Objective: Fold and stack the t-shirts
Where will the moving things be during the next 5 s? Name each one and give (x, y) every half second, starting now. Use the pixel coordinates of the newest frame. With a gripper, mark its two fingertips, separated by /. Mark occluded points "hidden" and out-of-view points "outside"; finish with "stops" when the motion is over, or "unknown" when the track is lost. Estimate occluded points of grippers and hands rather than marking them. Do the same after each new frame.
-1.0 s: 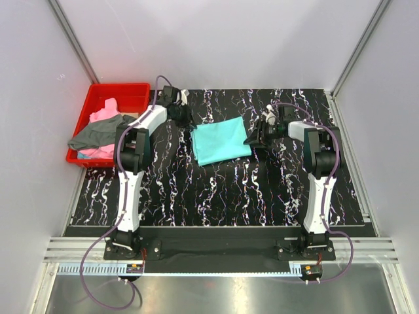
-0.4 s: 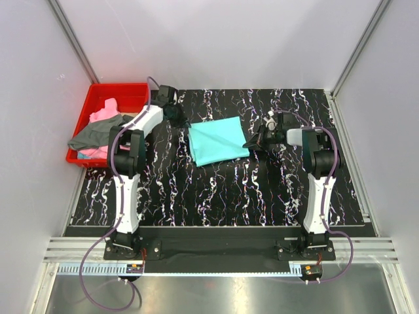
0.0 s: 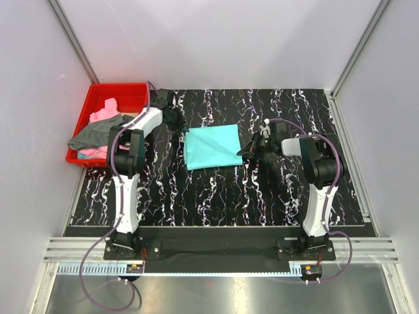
folded turquoise t-shirt: (213, 147) (213, 147) (213, 148) (213, 148) (213, 148) (213, 148) (213, 148) (213, 148) (219, 145) (249, 131) (279, 116)
robot's left gripper: (187, 131)/(187, 131) (187, 131)/(187, 131) (184, 135)/(189, 132) (181, 129)/(188, 125) (190, 163)/(197, 160) (190, 158)/(197, 155) (175, 142)/(184, 140) (160, 149)/(170, 147) (160, 149)/(170, 146) (162, 149)/(172, 147) (167, 150)/(177, 147)
robot's right gripper: (239, 154)/(239, 154) (237, 152)/(241, 156) (238, 156)/(243, 160) (239, 136)/(246, 140) (238, 138)/(240, 140) (235, 133)/(240, 138) (241, 135)/(242, 135) (211, 149)/(211, 149) (214, 150)/(214, 150) (248, 135)/(248, 135) (277, 119)/(277, 119)

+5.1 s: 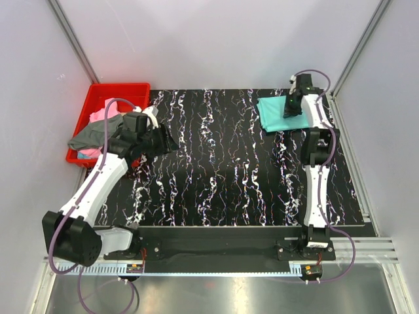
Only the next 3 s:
folded turquoise t-shirt: (286, 113) (298, 110) stops
robot's left gripper: (169, 150)/(178, 148) (171, 150)/(181, 147) (173, 149)/(183, 147) (175, 122)/(187, 121) (166, 136)/(183, 139) (162, 150)/(179, 154) (162, 151)/(179, 155)
robot's right gripper: (285, 117)/(285, 117) (297, 114)/(297, 114) (295, 113)/(298, 114) (277, 104)/(297, 110) (269, 148)/(287, 156) stops

